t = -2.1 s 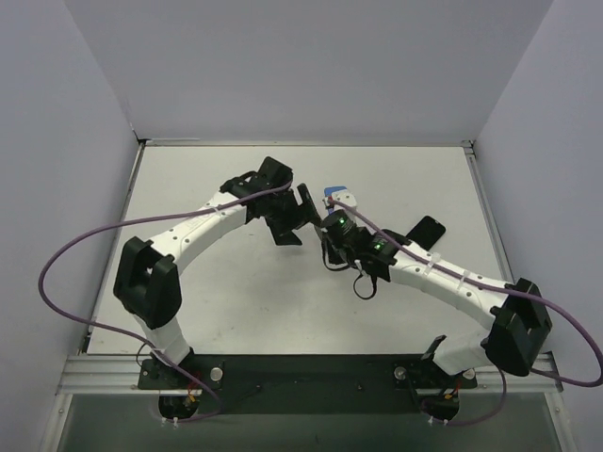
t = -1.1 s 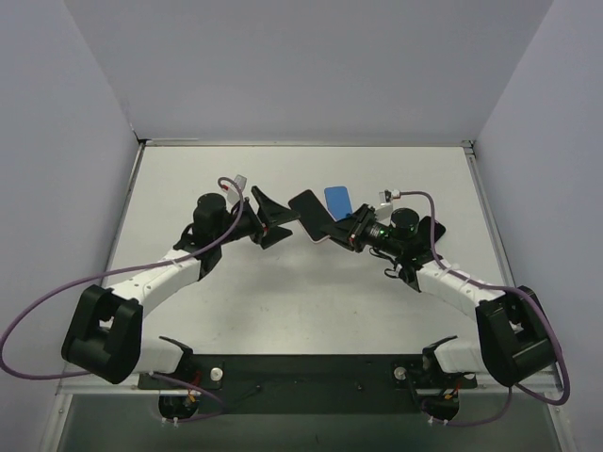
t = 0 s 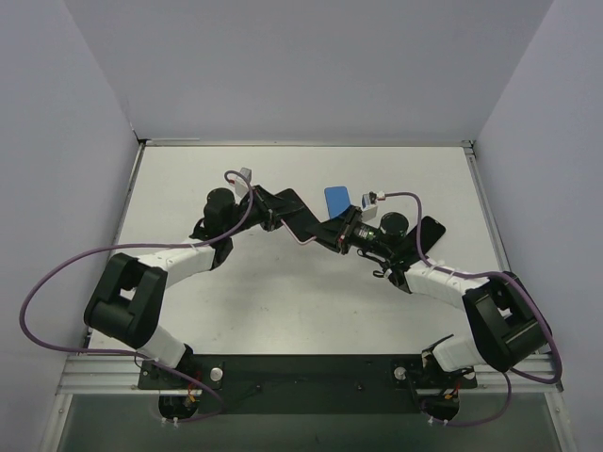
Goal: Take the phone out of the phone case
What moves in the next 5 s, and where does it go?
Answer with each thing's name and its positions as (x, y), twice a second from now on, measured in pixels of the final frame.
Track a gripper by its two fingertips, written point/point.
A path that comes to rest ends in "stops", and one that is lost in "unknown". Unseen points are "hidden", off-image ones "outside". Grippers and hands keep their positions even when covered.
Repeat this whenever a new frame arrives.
teal phone: (298, 216) (299, 216) (298, 214) (297, 203) (296, 182) (293, 171) (289, 162) (291, 172) (308, 214) (319, 241) (319, 239)
pink phone case: (298, 217) (299, 217) (298, 215) (297, 204) (296, 183) (293, 171) (289, 163) (291, 172) (308, 215) (319, 242) (319, 239)
robot's left gripper: (302, 208)/(303, 207) (302, 209)/(303, 207) (304, 207)/(304, 205) (303, 198)/(302, 196) (302, 171)/(302, 170) (299, 144)/(298, 142) (294, 134)/(293, 133) (300, 157)/(299, 155) (331, 229)/(331, 228) (334, 237)/(334, 236) (336, 234)/(336, 233)
robot's right gripper: (307, 229)/(307, 232) (322, 225)/(323, 232) (320, 224)/(321, 229) (317, 217)/(317, 220) (322, 188)/(320, 192) (319, 164)/(316, 168) (314, 158)/(310, 162) (323, 174)/(314, 187) (346, 179)/(345, 191) (338, 200)/(341, 210) (330, 211)/(331, 214)

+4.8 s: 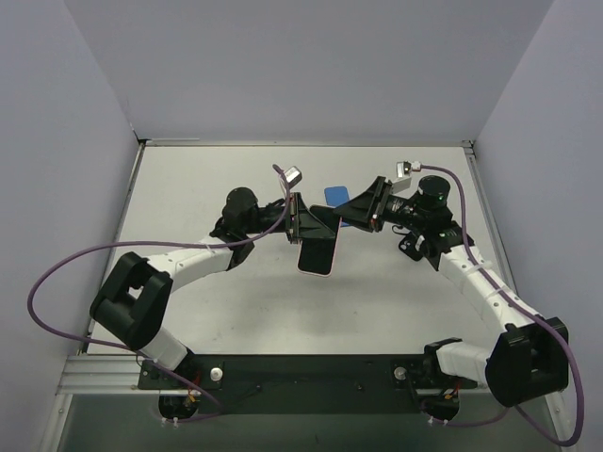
teal phone: (319, 240) (319, 238) (321, 234) (323, 234) (323, 233) (322, 232) (321, 228) (312, 208) (306, 190) (303, 177) (300, 171)
pink phone case: (319, 240) (319, 238) (321, 235) (323, 234) (323, 234) (322, 233) (321, 229) (312, 209) (306, 190) (303, 177) (300, 171)
robot's left gripper: (335, 235)/(335, 234) (335, 234)/(335, 232) (333, 238)/(332, 235) (333, 238)/(333, 237) (334, 238)/(333, 236) (333, 236)/(332, 234) (332, 233)/(332, 232) (322, 212)/(321, 210) (320, 193)/(319, 192) (317, 181)/(316, 181) (315, 173)/(314, 173)
robot's right gripper: (334, 211)/(335, 215) (328, 211)/(328, 213) (333, 207)/(333, 210) (343, 194)/(343, 203) (346, 191)/(345, 199) (344, 198)/(343, 206) (336, 202)/(336, 205) (321, 179)/(319, 183) (319, 155)/(315, 159) (313, 138)/(308, 143) (308, 129)/(301, 134)

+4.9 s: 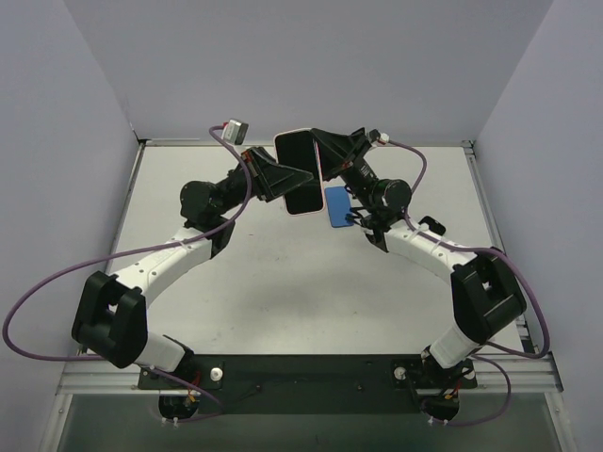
teal phone: (300, 171) (300, 171) (300, 171) (303, 184) (306, 196) (313, 199) (308, 197) (304, 206) (305, 220) (315, 242) (331, 260)
pink phone case: (300, 171) (300, 171) (300, 171) (303, 184) (306, 196) (313, 199) (308, 197) (304, 206) (306, 220) (316, 243) (334, 262)
robot's left gripper: (315, 175)/(314, 175) (316, 171)/(315, 172) (316, 175)/(316, 176) (319, 186)/(319, 188) (322, 200)/(322, 203) (327, 203)/(327, 203) (321, 201)/(320, 200) (315, 207)/(314, 206) (317, 221)/(316, 220) (319, 226)/(319, 218) (300, 231)/(313, 224)
robot's right gripper: (308, 131)/(302, 136) (310, 128)/(303, 132) (309, 130)/(302, 134) (310, 135)/(302, 138) (317, 154)/(310, 157) (327, 169)/(323, 172) (325, 175)/(321, 178) (317, 187)/(317, 189) (319, 201)/(320, 203) (332, 235)/(335, 237) (347, 244)/(351, 245)

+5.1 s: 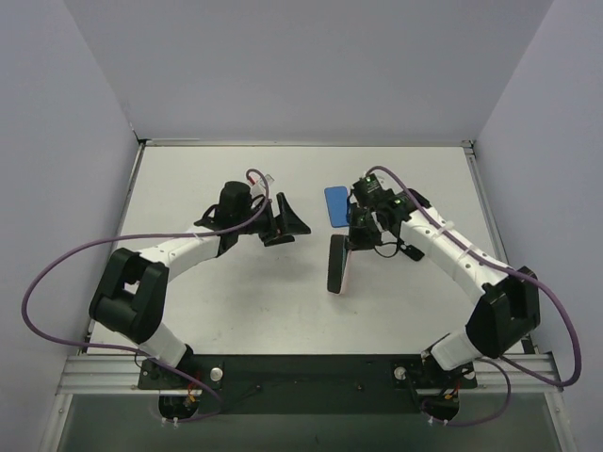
teal phone: (336, 264) (334, 281) (334, 289) (331, 290) (330, 292) (329, 291) (329, 291) (329, 291) (329, 292) (325, 292) (318, 287)
pink phone case: (339, 265) (337, 281) (338, 289) (334, 291) (334, 292) (334, 292) (334, 292) (334, 292) (334, 293) (337, 291) (347, 282)
robot's left gripper: (294, 238)/(309, 230) (287, 245)/(304, 236) (285, 252)/(302, 242) (286, 253)/(303, 242) (295, 266)/(311, 255) (303, 273)/(315, 257) (314, 275)/(324, 261) (319, 266)/(322, 262) (315, 266)/(318, 263) (306, 269)/(309, 267) (302, 268)/(302, 268)
robot's right gripper: (347, 248)/(352, 248) (339, 263)/(343, 263) (338, 270)/(343, 269) (328, 272)/(333, 272) (328, 276)/(333, 276) (328, 277)/(334, 277) (329, 277)/(335, 277) (327, 275)/(333, 275) (327, 275)/(331, 274) (334, 274)/(338, 274) (344, 270)/(348, 271)

